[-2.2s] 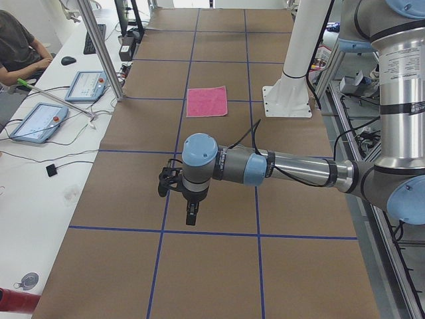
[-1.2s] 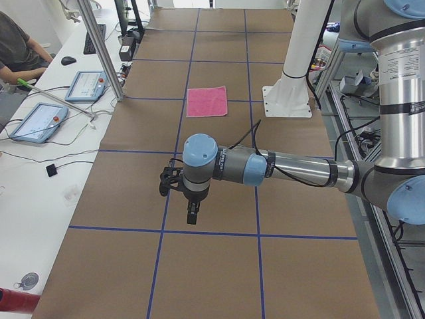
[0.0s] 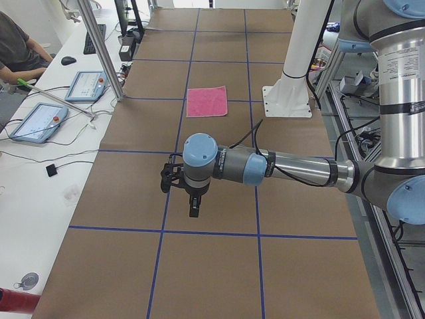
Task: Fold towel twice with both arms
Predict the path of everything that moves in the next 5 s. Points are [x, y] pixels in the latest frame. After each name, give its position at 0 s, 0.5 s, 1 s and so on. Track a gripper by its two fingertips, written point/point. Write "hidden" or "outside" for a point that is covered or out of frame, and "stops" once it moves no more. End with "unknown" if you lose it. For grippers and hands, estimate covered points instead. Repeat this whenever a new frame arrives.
robot's left gripper: [194, 212]/[196, 188] [194, 193]/[194, 171] [204, 156]/[200, 138] [213, 128]/[207, 113] [217, 122]/[211, 108] [217, 121]/[212, 108] [217, 122]/[211, 109] [217, 122]/[211, 109] [217, 123]/[211, 110] [217, 122]/[211, 109] [221, 117]/[215, 105]
robot's right gripper: [212, 9]/[212, 3] [211, 10]/[209, 4] [210, 16]/[209, 12] [208, 34]/[210, 31] [212, 59]/[217, 56] [217, 77]/[224, 74] [221, 85]/[228, 82] [220, 89]/[227, 86] [221, 89]/[226, 87] stops

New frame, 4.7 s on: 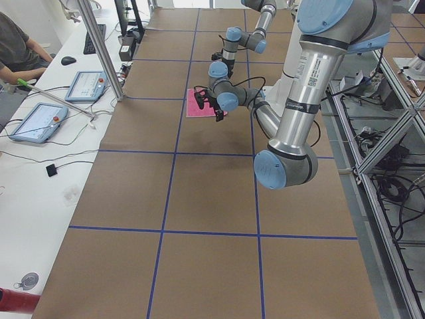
robot's left gripper: [217, 121]/[211, 108] [224, 116]/[217, 104] [225, 114]/[221, 107] [227, 114]/[222, 108] [226, 114]/[224, 111] [225, 112]/[225, 112] [225, 110]/[225, 110] [227, 108]/[227, 108] [230, 107]/[230, 107] [230, 107]/[230, 107] [226, 105]/[226, 105]
robot's right gripper: [224, 89]/[224, 89] [223, 88]/[223, 88] [223, 88]/[223, 88] [223, 88]/[223, 88] [223, 88]/[223, 88] [223, 88]/[223, 88] [224, 87]/[224, 87] [227, 86]/[227, 86] [231, 84]/[231, 84] [234, 83]/[234, 83] [229, 81]/[229, 81]

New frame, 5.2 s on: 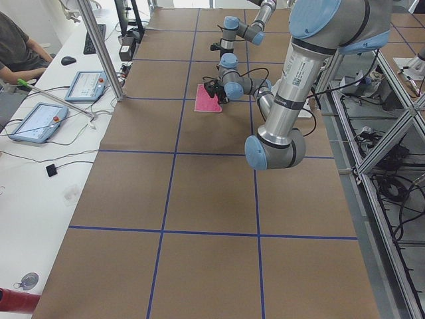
robot's left gripper: [219, 103]/[219, 103] [207, 102]/[207, 102] [202, 105]/[202, 105] [200, 106]/[200, 106] [199, 106]/[199, 106] [198, 107]/[198, 107] [199, 110]/[194, 103] stops
robot's right gripper: [223, 80]/[223, 80] [214, 79]/[214, 79] [207, 81]/[207, 81] [204, 80]/[204, 80] [203, 81]/[203, 81] [200, 81]/[201, 81] [196, 80]/[203, 79] [199, 80]/[210, 78] [210, 84]/[218, 82] stops

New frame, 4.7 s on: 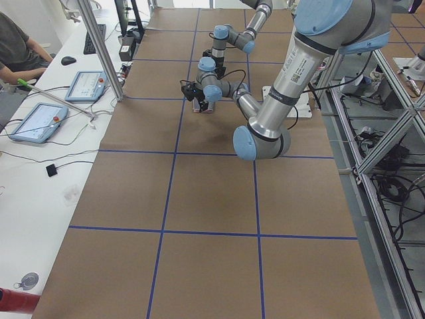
pink and grey towel: [204, 98] [204, 98] [204, 98] [206, 98] [211, 98] [216, 98] [221, 98] [226, 98] stops
robot's left gripper: [200, 111]/[192, 100] [200, 111]/[192, 100] [200, 110]/[192, 99] [201, 108]/[193, 97] [202, 106]/[194, 94] [203, 106]/[195, 94] [204, 106]/[196, 94] [204, 106]/[196, 94] [204, 106]/[196, 94] [206, 107]/[198, 95] [215, 109]/[208, 97]
robot's right gripper: [212, 86]/[218, 84] [212, 86]/[217, 85] [214, 85]/[214, 85] [215, 84]/[215, 84] [224, 83]/[224, 83] [236, 86]/[236, 86] [242, 88]/[242, 88] [246, 90]/[246, 90] [249, 91]/[249, 91] [248, 92]/[251, 90] [226, 83]/[236, 80]

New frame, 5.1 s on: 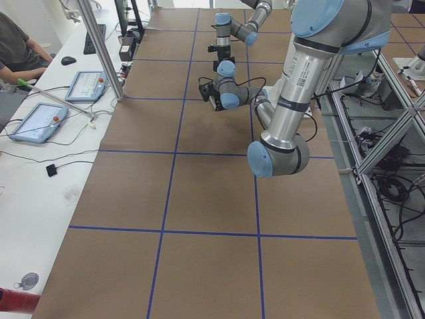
pink and grey towel: [226, 99] [226, 99] [226, 99] [226, 99] [226, 99] [226, 99] [226, 99] [225, 99] [222, 99] [220, 99] [217, 99]
robot's left gripper: [216, 109]/[210, 96] [221, 108]/[218, 94] [221, 108]/[219, 97] [220, 110]/[219, 101] [218, 111]/[217, 104] [217, 110]/[216, 104] [215, 107]/[215, 107] [211, 105]/[211, 105] [201, 99]/[201, 99] [192, 99]/[191, 94] [194, 100]/[192, 86]
robot's right gripper: [221, 80]/[231, 77] [210, 73]/[219, 70] stops

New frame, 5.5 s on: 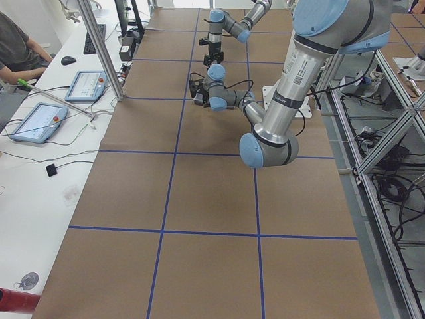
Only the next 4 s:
robot's left gripper: [203, 105]/[201, 93] [216, 106]/[214, 98] [225, 107]/[223, 100] [233, 109]/[231, 103] [234, 109]/[232, 103] [234, 110]/[232, 104] [234, 109]/[233, 106] [234, 108]/[233, 105] [233, 105]/[233, 105]

